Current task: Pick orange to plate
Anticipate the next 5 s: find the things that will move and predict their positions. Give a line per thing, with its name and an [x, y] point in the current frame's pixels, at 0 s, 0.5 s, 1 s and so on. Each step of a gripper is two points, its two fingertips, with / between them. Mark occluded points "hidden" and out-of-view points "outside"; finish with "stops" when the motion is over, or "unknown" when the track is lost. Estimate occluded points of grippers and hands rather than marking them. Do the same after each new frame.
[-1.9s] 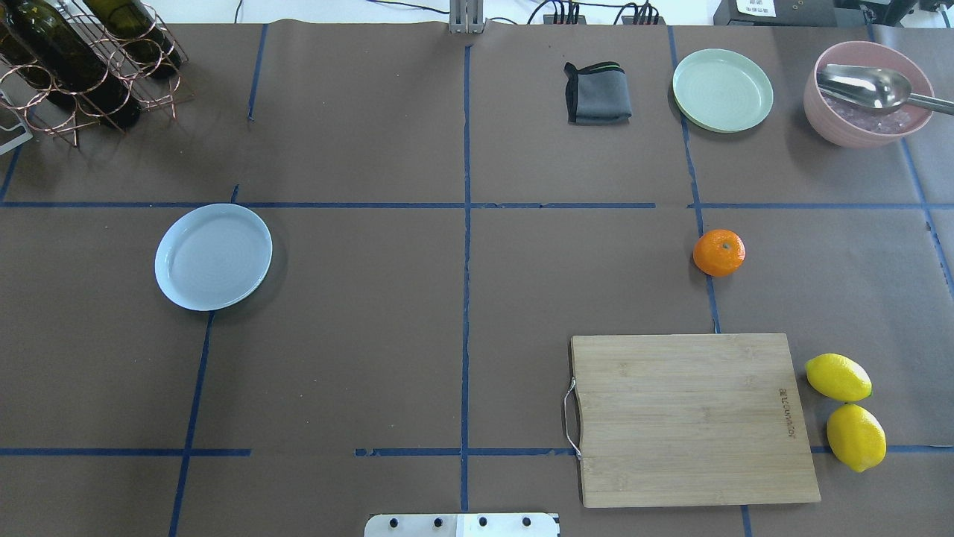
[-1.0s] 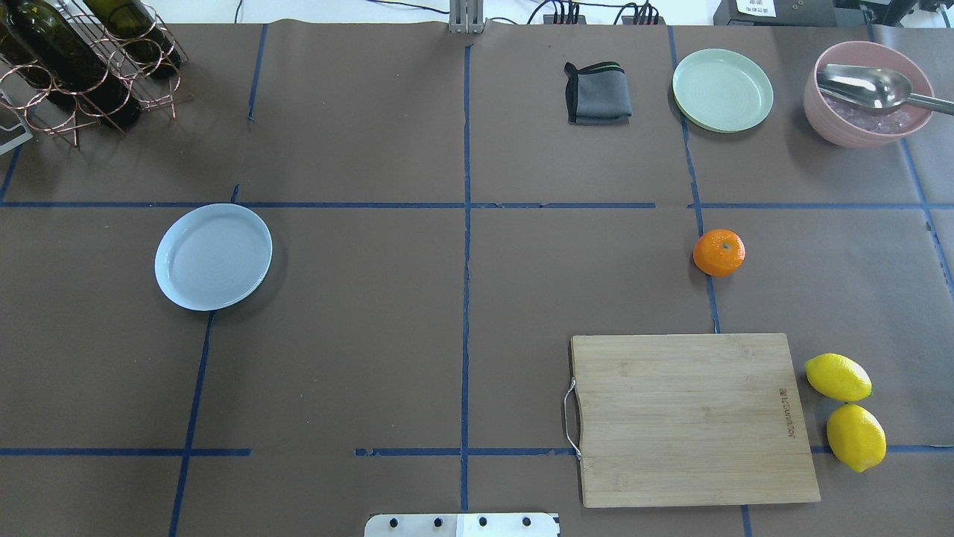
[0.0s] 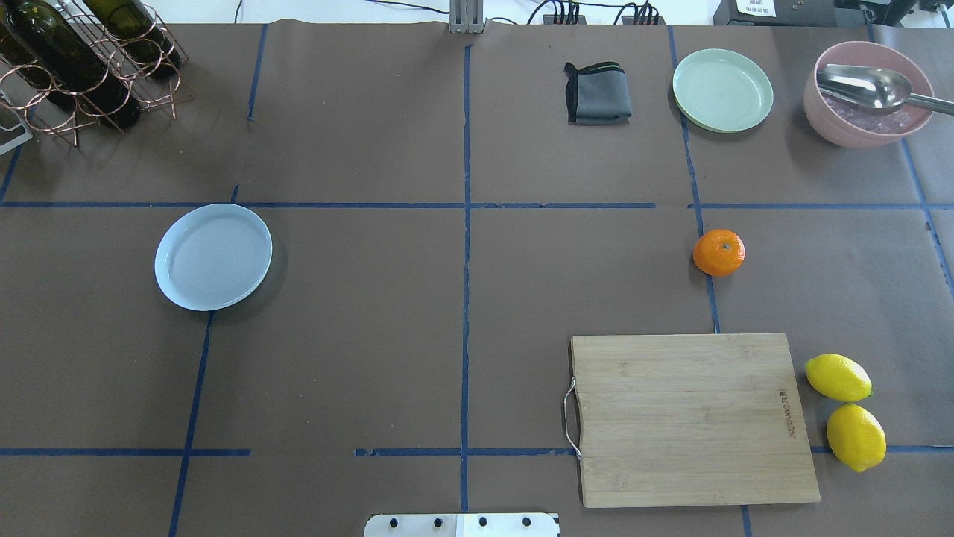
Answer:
light blue plate: [213, 257] [213, 257] [213, 257] [213, 257] [213, 257] [218, 260] [248, 253] [319, 219] [416, 237] [452, 255] [467, 263]
robot's left gripper: outside outside/[6, 215] [57, 230]/[106, 239] [135, 248]/[162, 247] [144, 255]/[172, 255] [164, 258]/[166, 258] [187, 246]/[188, 246] [292, 218]/[293, 218] [396, 255]/[397, 255] [410, 266]/[413, 266] [356, 243]/[404, 244]

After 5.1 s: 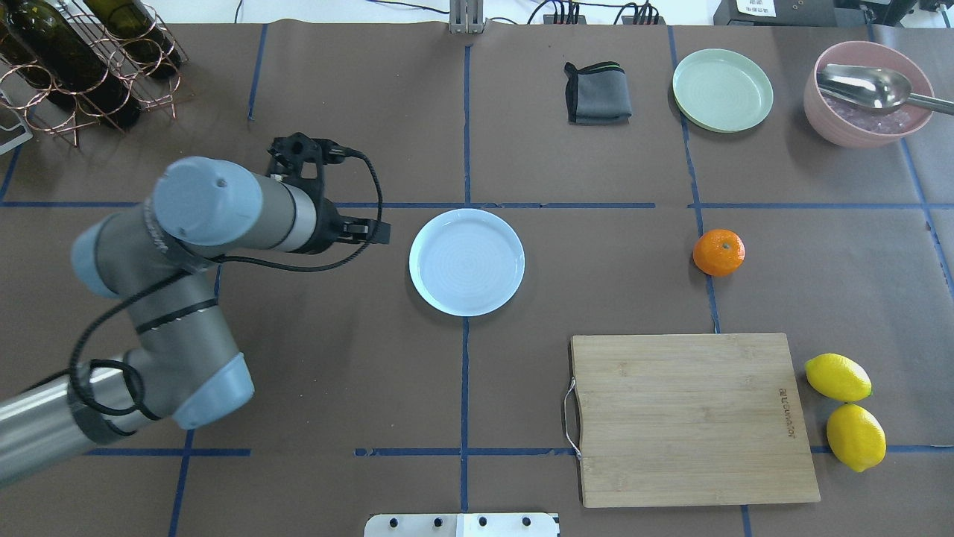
orange: [718, 252] [718, 252] [718, 252] [718, 252] [718, 252] [718, 252] [718, 252] [718, 252] [718, 252] [702, 247] [611, 235]
robot's left gripper: [323, 229]/[376, 234] [106, 139]/[159, 172] outside outside outside outside stops
robot's right gripper: outside outside outside outside [876, 186]/[924, 169] [749, 200]/[799, 186] [700, 228]/[750, 215] [694, 247]/[744, 233] [692, 260]/[741, 245] [682, 255]/[721, 243] [575, 236]/[616, 230]

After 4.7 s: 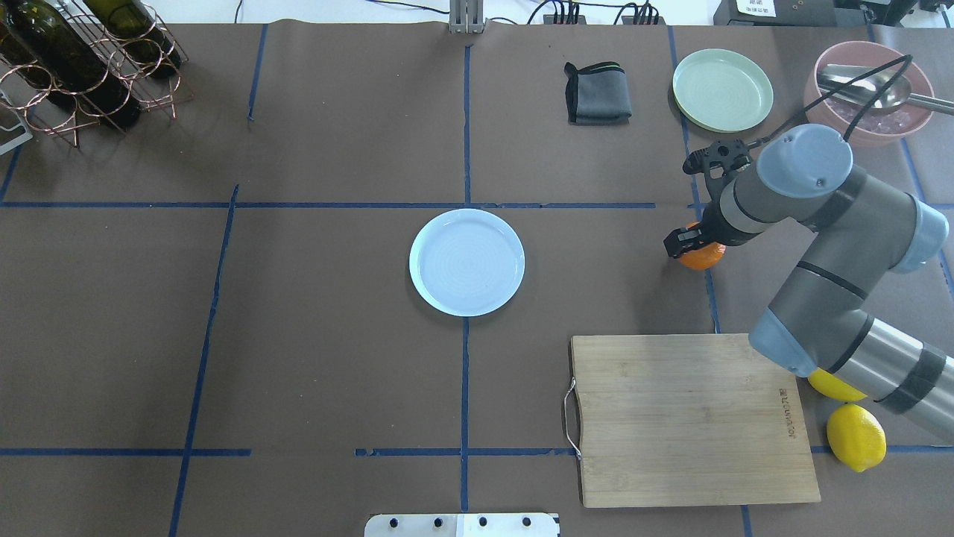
orange: [699, 246] [548, 227] [497, 238] [458, 253] [461, 256] [470, 257] stops
robot's right gripper: [648, 249]/[688, 239] [521, 227]/[565, 224] [437, 230]/[480, 230] [438, 255]/[480, 253] [437, 258]/[489, 256] [477, 225]/[533, 222] [645, 149]/[703, 137] [854, 134]/[908, 112] outside outside outside

